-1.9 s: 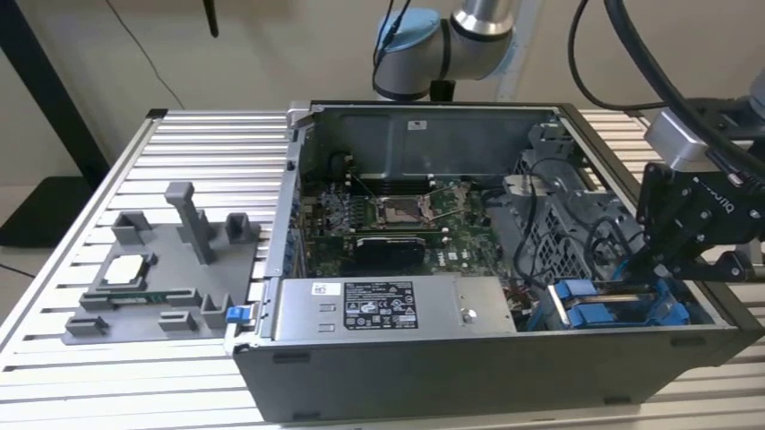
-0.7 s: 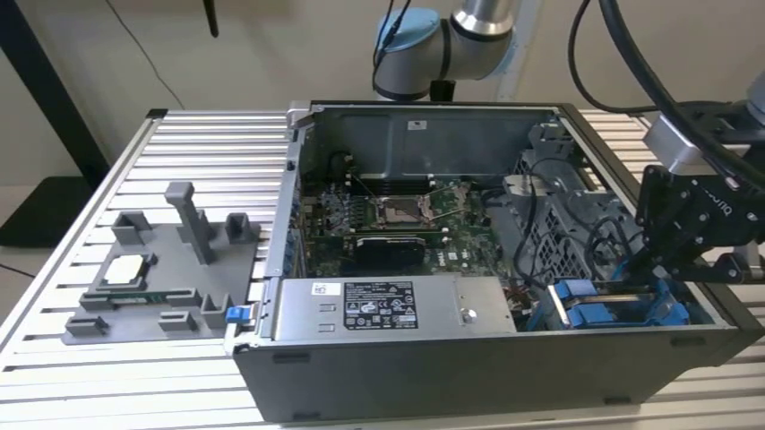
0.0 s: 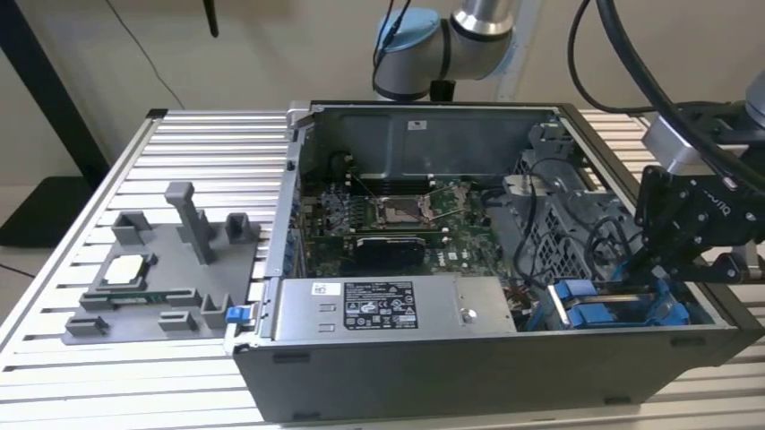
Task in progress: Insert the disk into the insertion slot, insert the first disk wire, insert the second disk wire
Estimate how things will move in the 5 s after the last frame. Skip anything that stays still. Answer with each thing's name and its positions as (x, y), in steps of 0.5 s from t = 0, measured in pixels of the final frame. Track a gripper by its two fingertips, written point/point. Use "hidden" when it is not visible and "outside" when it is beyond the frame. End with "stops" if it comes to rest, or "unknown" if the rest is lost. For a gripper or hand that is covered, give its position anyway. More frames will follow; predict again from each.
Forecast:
gripper: (638, 276)/(638, 276) (637, 276)/(637, 276) (637, 277)/(637, 277) (636, 277)/(636, 277) (633, 281)/(633, 281) (621, 239)/(665, 311) (625, 233)/(671, 305) (630, 226)/(677, 299) (634, 220)/(683, 293) (639, 213)/(689, 287) (642, 208)/(694, 282)

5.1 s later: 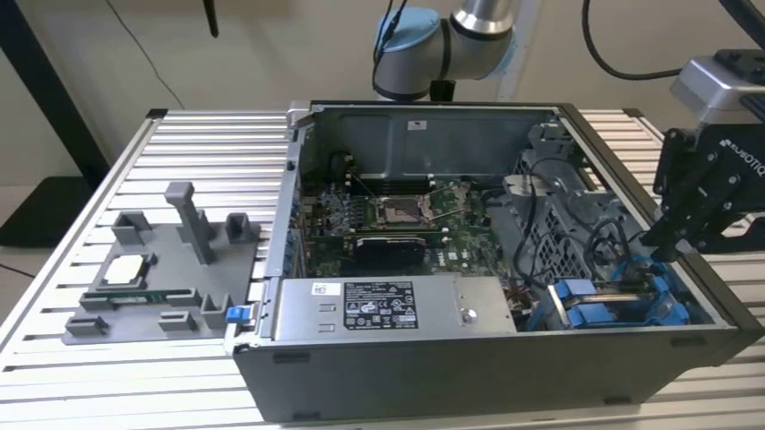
gripper: (642, 208)/(694, 282) (643, 207)/(695, 281) (650, 205)/(703, 278) (659, 205)/(713, 277) (660, 205)/(713, 277) (657, 203)/(708, 276) (659, 204)/(709, 276) (659, 202)/(708, 275) (658, 203)/(706, 276) (660, 206)/(708, 280) (659, 210)/(707, 284)

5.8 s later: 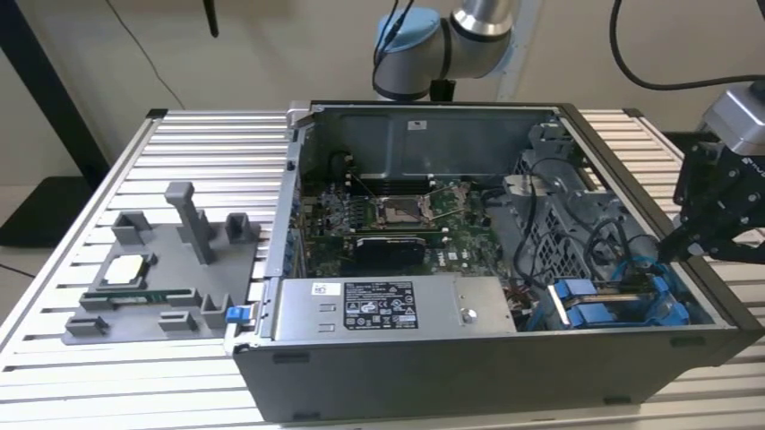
gripper: (658, 211)/(705, 285) (658, 211)/(705, 285) (663, 228)/(691, 272) (675, 248)/(675, 248) (672, 231)/(692, 262) (667, 208)/(716, 284) (665, 211)/(713, 287) (668, 230)/(697, 275) (674, 257)/(674, 257) (677, 252)/(677, 252) (679, 241)/(679, 241)

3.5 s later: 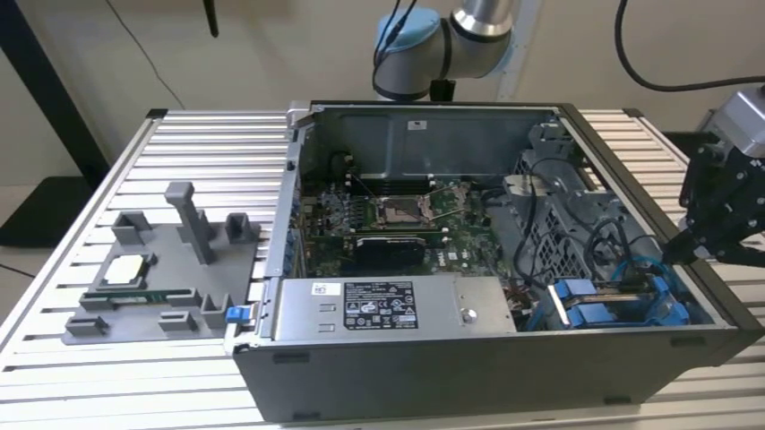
black power cable: (635, 252) (632, 249) (630, 245) (628, 242) (626, 238) (619, 236) (607, 236) (600, 237) (595, 239) stops
gripper: (668, 230)/(697, 275) (674, 257)/(674, 257) (677, 252)/(677, 252) (679, 241)/(679, 241) (668, 237)/(668, 237) (652, 236)/(652, 236) (631, 236)/(631, 236) (617, 238)/(617, 238) (607, 242)/(607, 242) (615, 243)/(615, 243) (618, 250)/(618, 250)

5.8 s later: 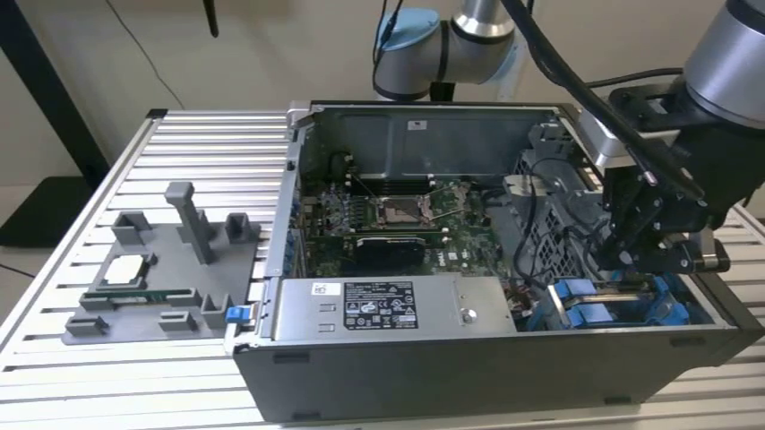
gripper: (612, 260)/(612, 260) (610, 261)/(610, 261) (613, 263)/(613, 263) (615, 264)/(615, 264) (618, 266)/(618, 266) (621, 267)/(621, 267) (624, 269)/(624, 269) (624, 269)/(624, 269) (624, 271)/(624, 271) stops

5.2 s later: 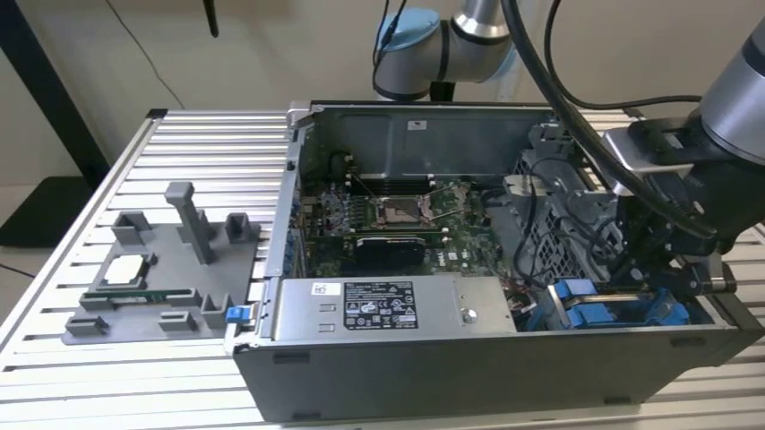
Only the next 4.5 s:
gripper: (622, 276)/(622, 276) (622, 276)/(622, 276) (621, 275)/(621, 275) (621, 275)/(621, 275) (620, 277)/(620, 277) (619, 279)/(619, 279) (609, 232)/(648, 309) (613, 226)/(653, 303) (613, 225)/(654, 302) (617, 218)/(659, 296)

